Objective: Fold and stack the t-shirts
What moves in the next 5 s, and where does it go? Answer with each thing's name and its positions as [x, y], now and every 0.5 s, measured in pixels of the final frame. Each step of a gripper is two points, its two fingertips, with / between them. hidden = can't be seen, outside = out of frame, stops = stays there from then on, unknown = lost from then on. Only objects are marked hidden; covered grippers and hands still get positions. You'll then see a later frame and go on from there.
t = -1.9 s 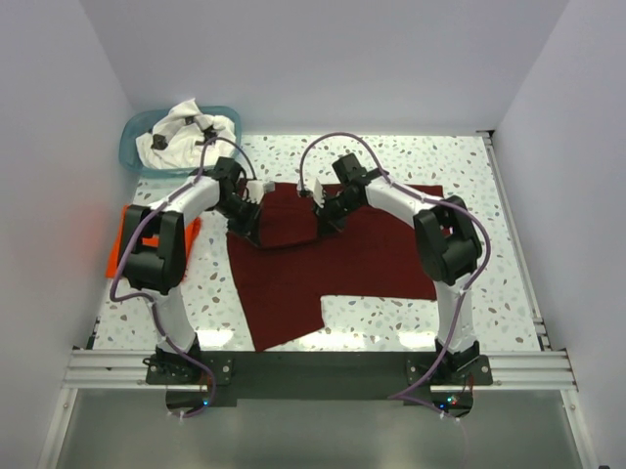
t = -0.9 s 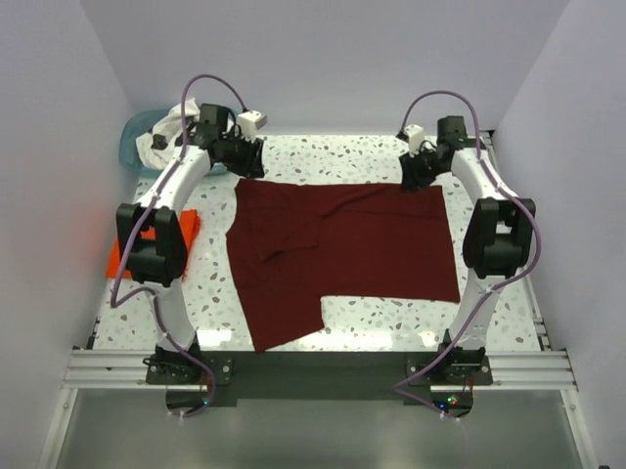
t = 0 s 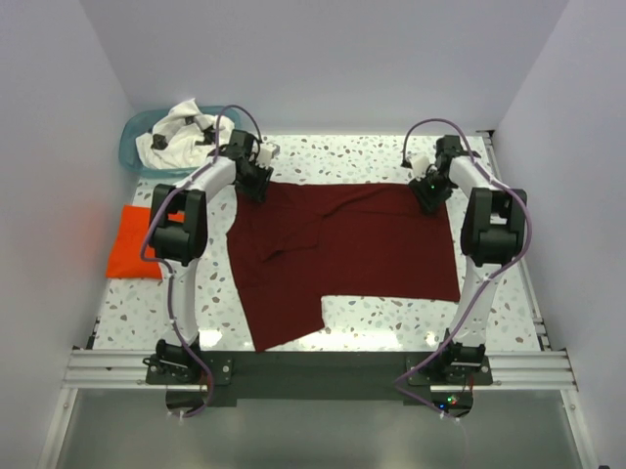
dark red t-shirt: [331, 252] [334, 232] [334, 231] [334, 231] [334, 231] [334, 231] [334, 231] [334, 235] [337, 233] [338, 224] [338, 218]
robot's left gripper: [256, 198]/[263, 201] [259, 176]/[266, 179] [254, 167]/[268, 182] [249, 255]/[254, 273] [255, 268]/[256, 287] [257, 294]/[257, 315] [270, 300]/[268, 321] [266, 317]/[266, 317] [270, 258]/[270, 258] [276, 200]/[276, 200] [278, 182]/[278, 182]
robot's right gripper: [425, 213]/[431, 208] [426, 196]/[434, 190] [426, 207]/[442, 188] [439, 286]/[444, 276] [444, 283]/[448, 273] [448, 277]/[448, 277] [448, 275]/[448, 275] [447, 279]/[447, 279] [448, 265]/[448, 265] [446, 241]/[446, 241] [445, 231]/[445, 231]

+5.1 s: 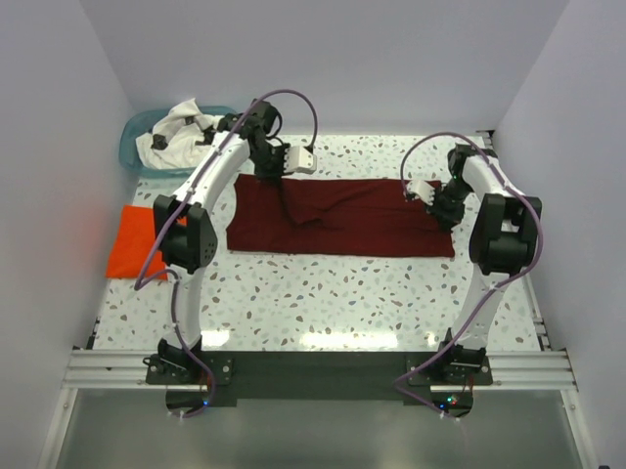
dark red t-shirt: [338, 217] [338, 216] [338, 215] [338, 214] [338, 213] [340, 214] [343, 218] [346, 221] [347, 228] [348, 235] [348, 235]
robot's left gripper: [277, 180]/[277, 180] [282, 176]/[282, 176] [277, 173]/[277, 173] [275, 167]/[275, 167] [278, 174]/[278, 174] [261, 160]/[266, 173] [245, 221]/[255, 229] [242, 238]/[244, 239] [244, 253]/[248, 258] [263, 194]/[270, 196] [265, 199]/[273, 200]
robot's right gripper: [445, 230]/[445, 230] [445, 226]/[445, 226] [447, 228]/[447, 228] [447, 227]/[447, 227] [446, 226]/[446, 226] [448, 214]/[455, 203] [431, 239]/[438, 236] [438, 248]/[444, 245] [432, 234]/[439, 228] [333, 216]/[337, 207] [295, 236]/[297, 225]

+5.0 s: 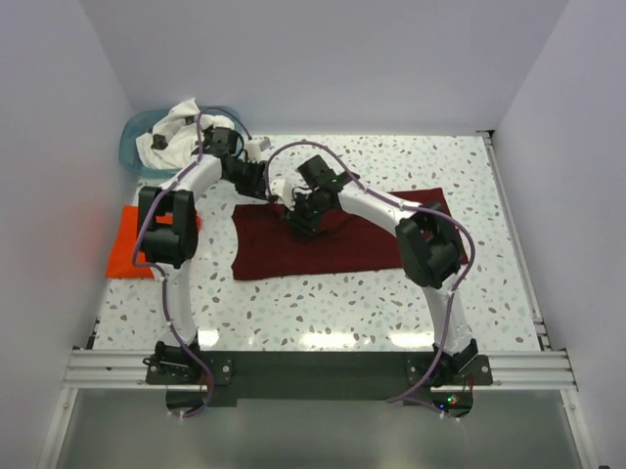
dark red t-shirt: [348, 235] [348, 235] [348, 235] [348, 235] [348, 235] [348, 235] [348, 235] [348, 235] [347, 233] [345, 224] [346, 223]
robot's left gripper: [265, 199]/[273, 200] [265, 198]/[274, 198] [264, 199]/[272, 200] [269, 205]/[272, 205] [268, 207]/[268, 207] [264, 215]/[264, 215] [261, 245]/[261, 245] [257, 231]/[262, 232] [273, 235]/[277, 236] [271, 211]/[276, 213] [276, 190]/[282, 194]
robot's right gripper: [295, 236]/[297, 225] [302, 244]/[303, 235] [303, 239]/[303, 239] [303, 238]/[303, 238] [304, 232]/[304, 232] [312, 218]/[312, 218] [319, 233]/[319, 233] [328, 244]/[327, 236] [320, 237]/[321, 234] [325, 221]/[329, 211] [398, 216]/[402, 209]

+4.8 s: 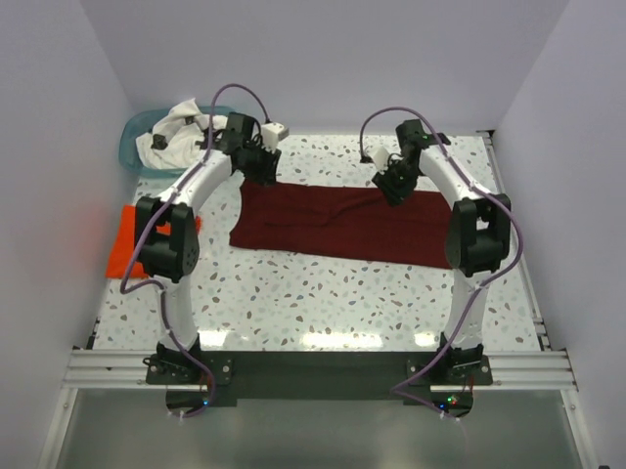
dark red t-shirt: [346, 223] [346, 223] [351, 230] [348, 228] [339, 247] [327, 263] [318, 256] [316, 249] [314, 242] [315, 227] [315, 222]
robot's left gripper: [270, 181]/[276, 184] [270, 229]/[275, 232] [273, 187]/[278, 190] [270, 147]/[282, 153] [271, 169]/[282, 175] [280, 203]/[290, 208] [291, 182]/[301, 187] [280, 167]/[291, 172] [282, 210]/[290, 213] [282, 192]/[290, 194] [275, 174]/[289, 180]
robot's right gripper: [389, 206]/[394, 199] [405, 231]/[408, 226] [384, 263]/[386, 258] [393, 236]/[394, 233] [385, 267]/[385, 264] [332, 304]/[333, 297] [348, 206]/[352, 201] [338, 196]/[341, 193] [341, 205]/[342, 204] [343, 186]/[343, 185] [333, 177]/[346, 163]

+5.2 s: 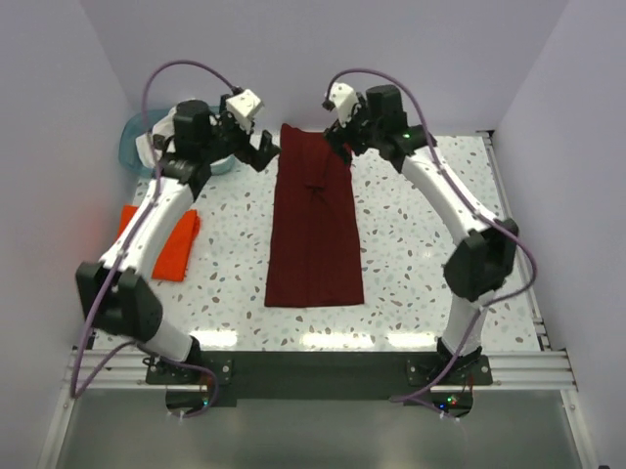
robot's left gripper: [255, 126]/[280, 148] [259, 218]/[270, 237] [273, 257]/[284, 262] [294, 272]/[299, 286] [281, 276]/[285, 288] [279, 274]/[282, 287] [277, 278]/[281, 290] [277, 279]/[280, 292] [276, 282]/[278, 301] [274, 295]/[271, 314] [272, 299]/[268, 313]
robot's right gripper: [333, 149]/[351, 127] [336, 250]/[339, 240] [314, 254]/[320, 248] [322, 254]/[328, 250] [320, 297]/[328, 290] [323, 300]/[328, 296] [324, 297]/[324, 297] [319, 297]/[319, 297] [315, 305]/[324, 295] [357, 318]/[355, 296] [353, 312]/[349, 300]

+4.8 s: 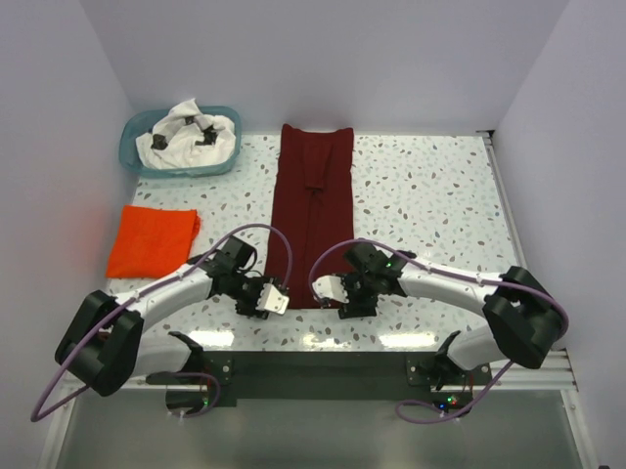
dark red t-shirt: [312, 222] [312, 222] [315, 235] [316, 217] [315, 206] [315, 205] [315, 204] [315, 204] [315, 204] [315, 197] [316, 188]
robot's left gripper: [272, 298]/[267, 316] [273, 301]/[273, 302] [282, 312]/[282, 312] [282, 253]/[282, 253] [284, 204]/[284, 204] [283, 194]/[283, 205] [269, 210]/[270, 230] [282, 244]/[280, 266] [280, 257]/[280, 263] [281, 248]/[281, 248] [277, 228]/[277, 228]
robot's right gripper: [354, 315]/[349, 295] [348, 302]/[348, 302] [354, 312]/[354, 312] [354, 259]/[354, 259] [347, 211]/[347, 211] [348, 213]/[348, 201] [352, 234]/[351, 221] [353, 270]/[351, 257] [349, 258]/[349, 258] [351, 251]/[351, 251] [358, 231]/[358, 231]

